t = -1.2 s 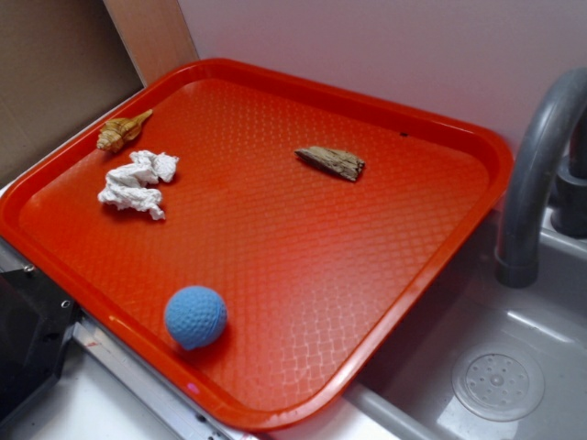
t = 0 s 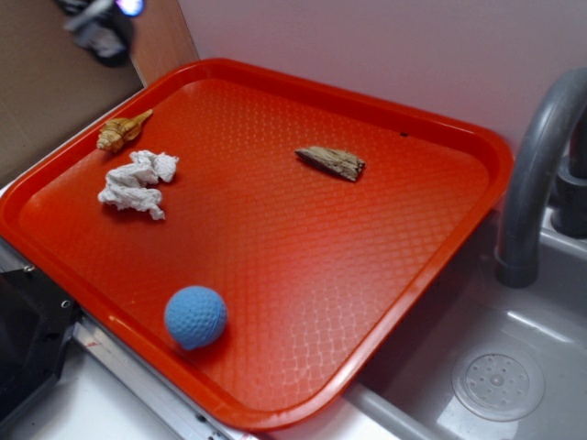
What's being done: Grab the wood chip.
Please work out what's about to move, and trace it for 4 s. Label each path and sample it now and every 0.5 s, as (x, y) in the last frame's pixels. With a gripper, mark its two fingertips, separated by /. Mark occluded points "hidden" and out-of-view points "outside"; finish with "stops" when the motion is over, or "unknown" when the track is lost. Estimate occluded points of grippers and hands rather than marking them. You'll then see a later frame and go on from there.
brown wood chip: (332, 162) (332, 162) (332, 162) (332, 162) (332, 162) (332, 163) (334, 162) (273, 101) (211, 42)
robot's right gripper: (150, 8)/(148, 42) (266, 41)/(253, 88) (312, 76)/(294, 124) (339, 103)/(313, 151) (352, 126)/(323, 174) (353, 150)/(328, 188) (353, 159)/(336, 184) (278, 90)/(275, 113) (154, 13)/(166, 29)

